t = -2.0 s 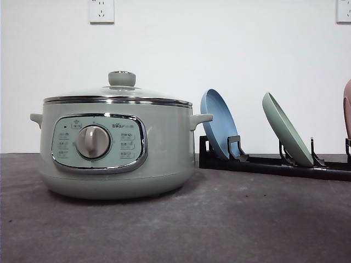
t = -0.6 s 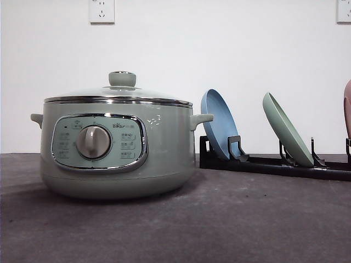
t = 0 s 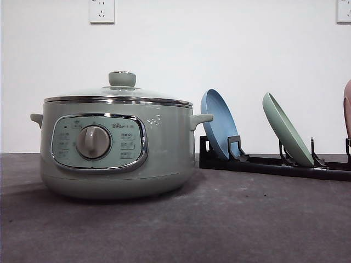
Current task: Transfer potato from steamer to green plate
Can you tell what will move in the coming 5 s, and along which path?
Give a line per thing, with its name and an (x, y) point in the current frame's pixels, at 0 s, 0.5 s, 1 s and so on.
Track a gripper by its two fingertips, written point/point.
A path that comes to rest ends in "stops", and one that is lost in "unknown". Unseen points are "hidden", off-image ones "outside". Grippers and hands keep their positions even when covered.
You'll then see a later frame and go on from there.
green plate: (288, 130) (288, 130) (288, 130) (288, 130) (288, 130) (288, 130) (288, 130) (288, 125) (288, 57) (300, 26) (317, 39)
right gripper: outside outside outside (244, 12)/(285, 45) (246, 68)/(283, 83) (257, 92)/(283, 102) (261, 100)/(273, 101) (263, 99)/(270, 97) outside outside outside

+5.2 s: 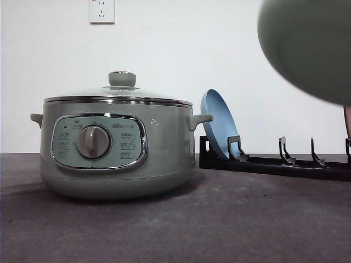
green plate: (324, 44) (322, 135) (316, 191) (317, 214) stops
left gripper: outside outside outside outside outside outside outside outside (66, 28)/(101, 15) (89, 62)/(128, 53) (105, 83)/(143, 76)
right gripper: outside (300, 119)/(309, 110) (290, 199)/(296, 186) (270, 233)/(289, 211) (255, 123)/(294, 127) (248, 38)/(298, 64) outside outside outside outside outside

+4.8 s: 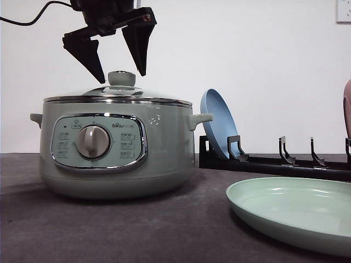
glass steamer lid: (118, 93) (118, 93) (118, 93) (117, 84) (115, 43) (89, 34) (31, 41) (10, 42) stops
left gripper: (103, 83)/(144, 76) (109, 83)/(142, 77) (111, 83)/(137, 83) (110, 73)/(135, 73) (105, 26)/(131, 26) (80, 16)/(105, 16) (23, 24)/(49, 26) (2, 25)/(28, 27) stops
right gripper: outside outside outside outside outside outside outside outside (178, 7)/(215, 36) (105, 62)/(146, 81) (93, 115)/(126, 118)

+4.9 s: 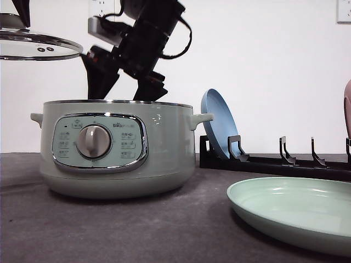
brown potato: hidden hidden hidden hidden hidden (157, 23) hidden (317, 76) (327, 180) (321, 199) (320, 199)
right gripper: (92, 112)/(126, 117) (97, 129)/(127, 130) (100, 135)/(128, 135) (107, 144)/(126, 141) (116, 120)/(132, 117) (138, 26)/(165, 23) outside (288, 83)/(325, 82) (300, 183)/(326, 181) (293, 201)/(321, 197) (277, 109)/(330, 126)

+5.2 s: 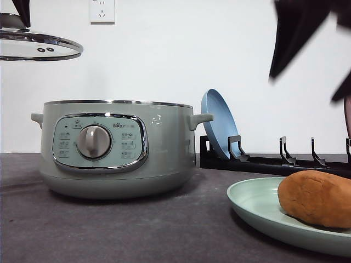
glass steamer lid: (10, 42) (18, 42) (37, 41) (75, 42) (101, 55) (108, 70) (116, 87) (119, 90) stops
left gripper: (2, 25)/(28, 27) (9, 25)/(36, 27) (27, 24)/(55, 25) (65, 24)/(92, 25) (92, 35)/(121, 36) (98, 54)/(127, 55) (108, 74)/(135, 74) (111, 82)/(137, 81) stops

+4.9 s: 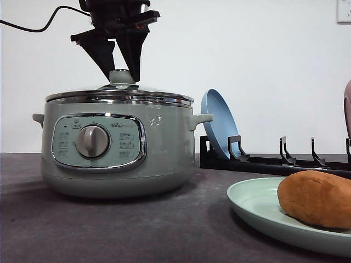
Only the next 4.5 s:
left gripper: (112, 83)/(138, 82) (112, 83)/(138, 83) (111, 81)/(137, 81) (111, 81)/(137, 81) (112, 81)/(138, 81) (111, 83)/(137, 83) (106, 87)/(146, 83) (87, 24)/(130, 16) outside outside

